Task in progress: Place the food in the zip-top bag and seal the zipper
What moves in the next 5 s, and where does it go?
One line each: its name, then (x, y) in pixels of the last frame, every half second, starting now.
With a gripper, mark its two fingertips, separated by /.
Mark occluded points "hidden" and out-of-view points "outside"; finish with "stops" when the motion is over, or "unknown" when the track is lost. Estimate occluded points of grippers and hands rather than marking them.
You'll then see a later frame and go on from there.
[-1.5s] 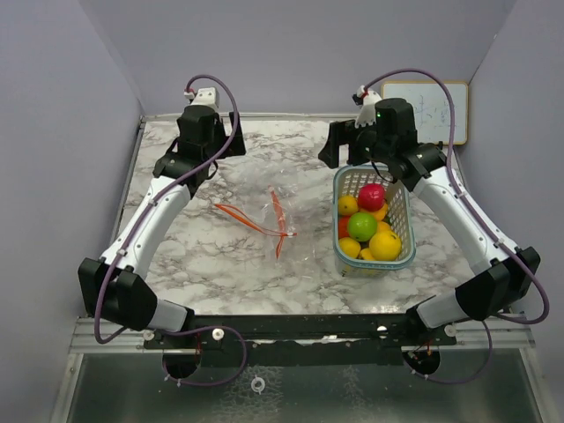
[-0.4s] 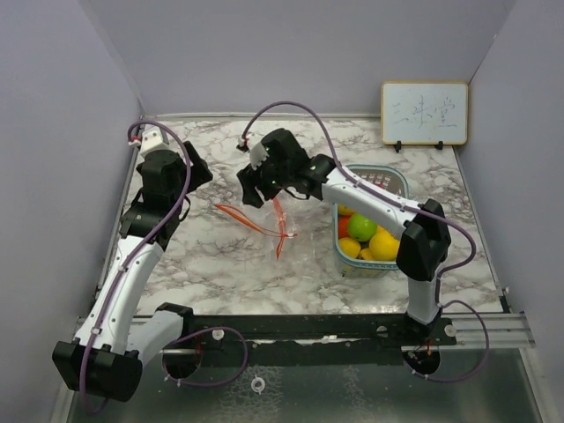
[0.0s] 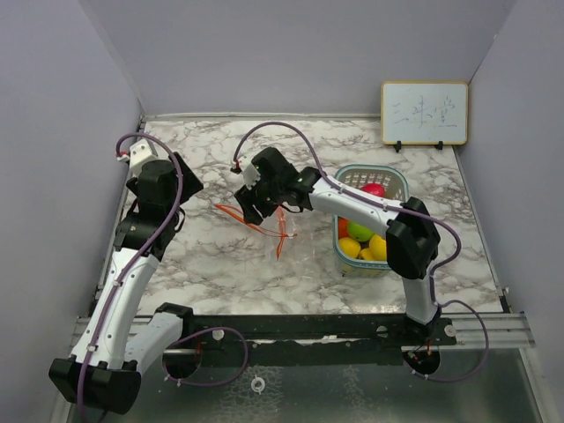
clear zip-top bag with orange zipper: (267, 199) (257, 193) (247, 186) (247, 187) (248, 189) (250, 189) (254, 191) (256, 191) (255, 188) (264, 196) (265, 196)
clear zip-top bag with orange zipper: (298, 234) (292, 238) (285, 241) stops
robot's left gripper: (166, 188)/(192, 173) (172, 192)/(193, 180) (207, 191)/(222, 182) (215, 177)/(228, 166) (219, 173)/(231, 161) (222, 179)/(233, 167) (232, 175)/(235, 173) (225, 177)/(225, 177) (228, 157)/(229, 157) (250, 174)/(250, 174) (257, 173)/(257, 173)
robot's right gripper: (245, 221)/(256, 209) (253, 222)/(254, 221) (239, 182)/(241, 181) (235, 180)/(236, 179) (237, 181)/(238, 180) (236, 181)/(238, 180) (241, 176)/(242, 175) (293, 149)/(294, 148) (290, 169)/(305, 165) (317, 153)/(352, 150) (356, 198)/(390, 200)

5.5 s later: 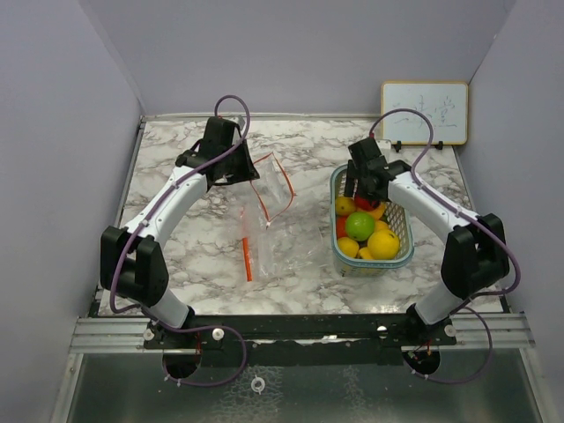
clear zip-top bag with orange zipper: (267, 197) (267, 197) (270, 197) (279, 192) (280, 195) stops
red apple: (368, 198) (363, 180) (279, 177) (279, 184) (271, 202) (264, 209) (262, 208) stops
green apple: (360, 226) (360, 226) (360, 226) (360, 226) (360, 226) (360, 225) (358, 216) (334, 175) (299, 167) (272, 209) (267, 219)
robot's left gripper: (259, 176)/(259, 176) (259, 176)/(259, 176) (262, 175)/(263, 175) (268, 170)/(268, 170) (269, 175)/(269, 175) stops
robot's right gripper: (355, 193)/(385, 196) (356, 170)/(380, 172) (268, 180)/(282, 175) (271, 180)/(292, 177) (292, 165)/(324, 161) (351, 220)/(386, 222) (347, 230)/(376, 229) (333, 170)/(359, 168) (278, 184)/(294, 181) (283, 175)/(309, 171) (337, 192)/(371, 193)

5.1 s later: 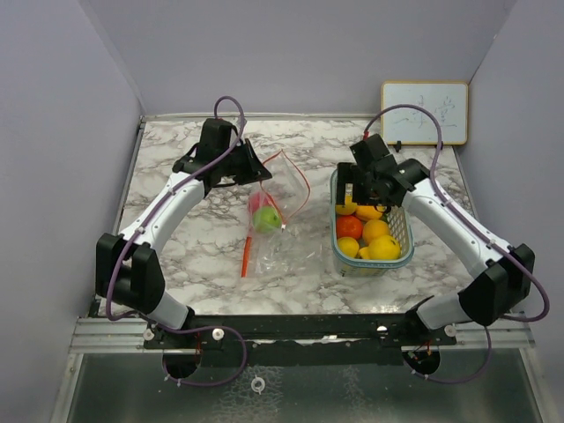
yellow lemon: (345, 205) (344, 206) (341, 209) (342, 200) (309, 181) (287, 193) (285, 200) stops
orange-yellow bell pepper: (370, 209) (369, 209) (366, 210) (368, 213) (368, 211) (368, 211) (367, 212) (366, 212) (366, 212) (360, 206) (326, 181)
robot's right gripper: (340, 200)/(374, 201) (334, 195)/(364, 200) (333, 204)/(351, 208) (344, 188)/(363, 190) (303, 180)/(317, 176) (285, 181)/(310, 177) (335, 182)/(370, 186) (353, 209)/(386, 214) (353, 209)/(384, 210) (357, 205)/(382, 206) (332, 176)/(356, 172)

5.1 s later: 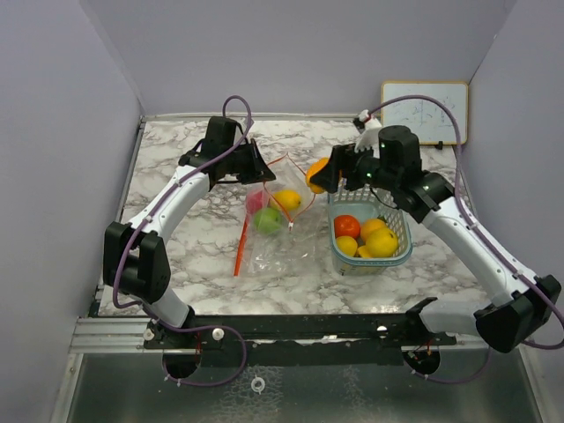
clear zip-top bag with orange zipper: (279, 197) (279, 196) (282, 194) (285, 184) (288, 185) (290, 188) (291, 198) (285, 196) (284, 198) (285, 200) (284, 209)
clear zip-top bag with orange zipper: (278, 246) (278, 245) (278, 244) (278, 242) (278, 242) (277, 244) (277, 253) (277, 254) stops
red apple: (258, 203) (259, 201) (260, 198) (268, 190) hidden hidden (287, 214) (279, 213) (276, 216) (277, 220) (276, 229)
green apple: (268, 221) (269, 220) (272, 217) (282, 209) (284, 212) (283, 213) (269, 212) (260, 212) (258, 215) (259, 217) (259, 227)
yellow lemon: (286, 200) (288, 199) (292, 197) (305, 186) hidden hidden (301, 210) (295, 208) (292, 211) (292, 213) (291, 225)
orange-yellow bell pepper: (319, 175) (287, 189) (281, 195) (285, 187) (287, 188) (289, 189) (296, 193) (289, 190) (288, 192) (288, 195) (287, 205)
robot's left gripper: (275, 177)/(275, 177) (274, 174)/(274, 174) (273, 177)/(273, 177) (283, 164)/(283, 164) (289, 161)/(289, 161) (275, 167)/(294, 163) (243, 169)/(265, 181) (255, 172)/(273, 189) (271, 175)/(285, 192) (284, 186)/(284, 186) (281, 200)/(281, 200)
robot's right gripper: (314, 178)/(335, 172) (288, 184)/(309, 179) (281, 170)/(307, 162) (285, 206)/(299, 186) (297, 218)/(306, 206) (290, 198)/(294, 196) (282, 176)/(286, 175) (271, 171)/(275, 171) (267, 175)/(271, 175) (269, 173)/(273, 173) (293, 150)/(306, 140)

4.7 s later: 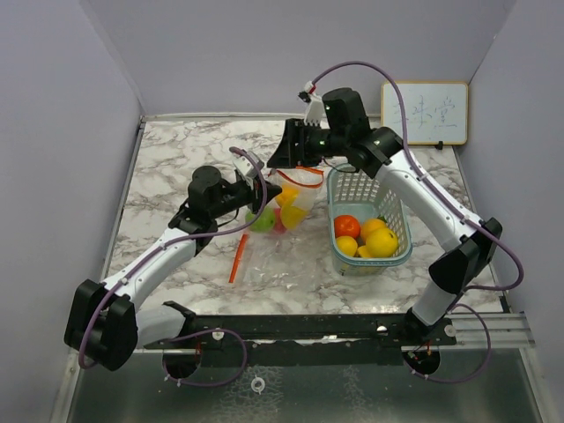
clear zip-top bag with orange zipper: (285, 201) (284, 213) (283, 217) (282, 219) (282, 220) (282, 221) (281, 218) (282, 217) (282, 216) (278, 218) (278, 219)
clear zip-top bag with orange zipper: (277, 254) (276, 260) (276, 263) stops
red apple: (278, 221) (275, 233) (275, 236) (274, 240) (273, 241) (271, 240) (270, 237) (272, 236) (272, 234) (269, 237) (268, 238)
green apple: (261, 219) (258, 231) (257, 234) (257, 236) (256, 238) (254, 236) (253, 231) (255, 230) (254, 228) stops
yellow lemon: (293, 213) (290, 231) (291, 234) (291, 238) (290, 239) (288, 239) (287, 237) (290, 234) (290, 233) (284, 236) (283, 237)
orange-yellow bell pepper: (287, 197) (287, 210) (288, 212) (289, 216) (288, 218) (288, 218) (290, 214) (292, 212) (293, 211) (289, 216) (288, 217)
robot's left gripper: (282, 188)/(282, 188) (282, 204)/(282, 204) (284, 206)/(284, 206) (284, 210)/(284, 210) (283, 211)/(283, 211) (283, 212)/(283, 212) (276, 194)/(279, 200) (274, 173)/(286, 196) (283, 182)/(283, 182) (280, 186)/(280, 186) (279, 187)/(279, 187)
robot's right gripper: (270, 163)/(284, 162) (290, 176)/(296, 163) (290, 196)/(285, 178) (279, 202)/(275, 182) (276, 195)/(273, 174) (279, 205)/(279, 204) (280, 194)/(280, 192) (282, 196)/(282, 194) (283, 194)/(283, 192) (281, 182)/(281, 169) (279, 181)/(277, 167)

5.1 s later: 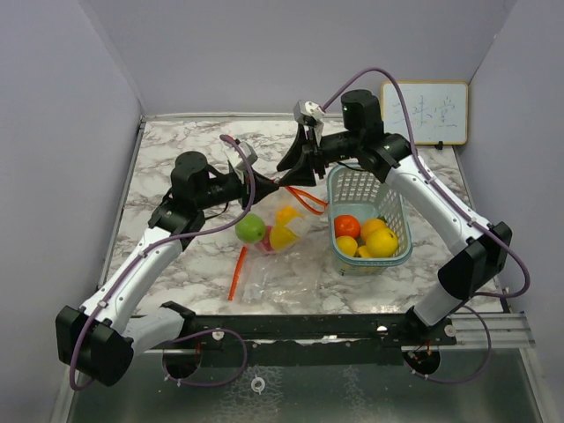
clear zip-top bag with orange zipper: (278, 219) (278, 218) (267, 207) (257, 197) (242, 183) (220, 175) (188, 181) (168, 180) (157, 179) stops
red apple: (268, 238) (267, 237) (255, 227) (243, 218) (230, 208) (210, 198) (197, 201) (187, 196) (181, 197) (181, 197) hidden
green apple: (250, 228) (249, 226) (238, 213) (226, 200) (210, 194) (195, 197) (183, 208) hidden hidden hidden hidden
yellow lemon: (283, 237) (282, 236) (268, 225) (254, 214) (236, 205) (219, 190) (204, 187) hidden hidden hidden hidden
orange-yellow bell pepper: (288, 217) (288, 217) (279, 209) (270, 200) (253, 190) (224, 176) (202, 175) hidden (179, 174) (177, 174) hidden
robot's left gripper: (279, 185)/(279, 186) (280, 184)/(280, 184) (268, 179)/(268, 179) (243, 162)/(243, 162) (218, 147)/(218, 147) (206, 139)/(206, 139) (148, 146)/(185, 141) (159, 152)/(192, 145) (153, 187)/(179, 177) (156, 187)/(183, 178) (168, 187)/(190, 181)
robot's right gripper: (278, 183)/(276, 169) (275, 182)/(274, 178) (275, 180)/(275, 177) (282, 188)/(282, 186) (290, 192)/(291, 189) (288, 188)/(303, 167) (281, 169)/(302, 153) (245, 244)/(271, 229) (238, 257)/(269, 249) (255, 258)/(259, 257) (269, 234)/(270, 234)

